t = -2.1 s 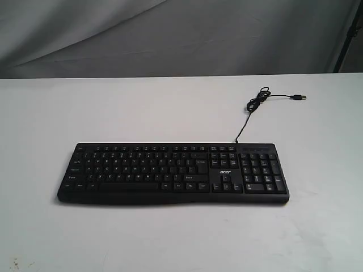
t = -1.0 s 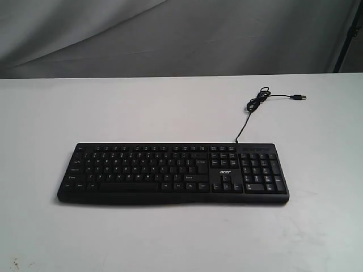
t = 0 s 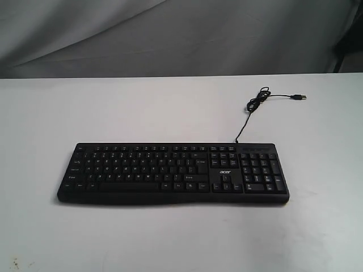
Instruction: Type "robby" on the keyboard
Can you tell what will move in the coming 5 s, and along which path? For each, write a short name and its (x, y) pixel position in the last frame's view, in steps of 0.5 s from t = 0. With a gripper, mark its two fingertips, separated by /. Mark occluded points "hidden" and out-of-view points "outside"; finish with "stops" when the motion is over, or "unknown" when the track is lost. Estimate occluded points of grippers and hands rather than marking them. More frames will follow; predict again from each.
robot's right gripper: (361, 25)/(361, 25) (198, 16)/(198, 16) (101, 153)/(101, 153) (93, 153)/(93, 153) (111, 151)/(111, 151) (110, 157)/(110, 157) (110, 159)/(110, 159) (111, 160)/(111, 160) (111, 162)/(111, 162) (113, 153)/(113, 153) (141, 153)/(141, 153)

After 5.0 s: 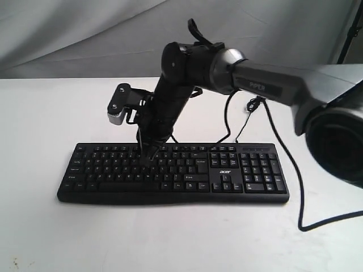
robot's right gripper: (141, 153)/(141, 153) (155, 156)/(155, 156) (155, 158)/(155, 158) (157, 158)/(157, 158) (157, 159)/(157, 159) (158, 159)/(158, 159) (159, 160)/(159, 160) (152, 153)/(152, 153) (121, 171)/(121, 171) (119, 174)/(119, 174) (122, 172)/(122, 172)

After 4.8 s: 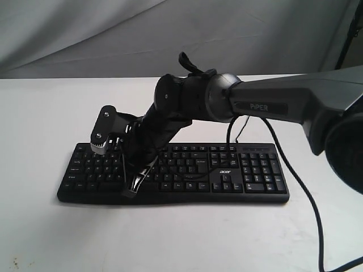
robot's right gripper: (121, 174)/(121, 174) (122, 172)/(122, 172) (123, 171)/(123, 171) (124, 173)/(124, 173) (124, 174)/(124, 174) (124, 175)/(124, 175) (123, 169)/(123, 169) (123, 169)/(123, 169) (124, 174)/(124, 174) (124, 176)/(124, 176) (123, 156)/(123, 156)

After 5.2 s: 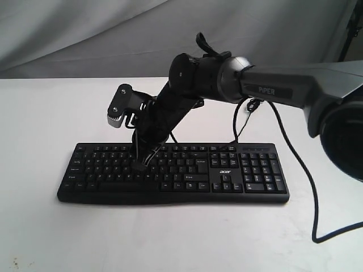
robot's right gripper: (133, 153)/(133, 153) (131, 156)/(131, 156) (131, 159)/(131, 159) (131, 159)/(131, 159) (131, 160)/(131, 160) (128, 121)/(128, 121) outside outside outside outside outside

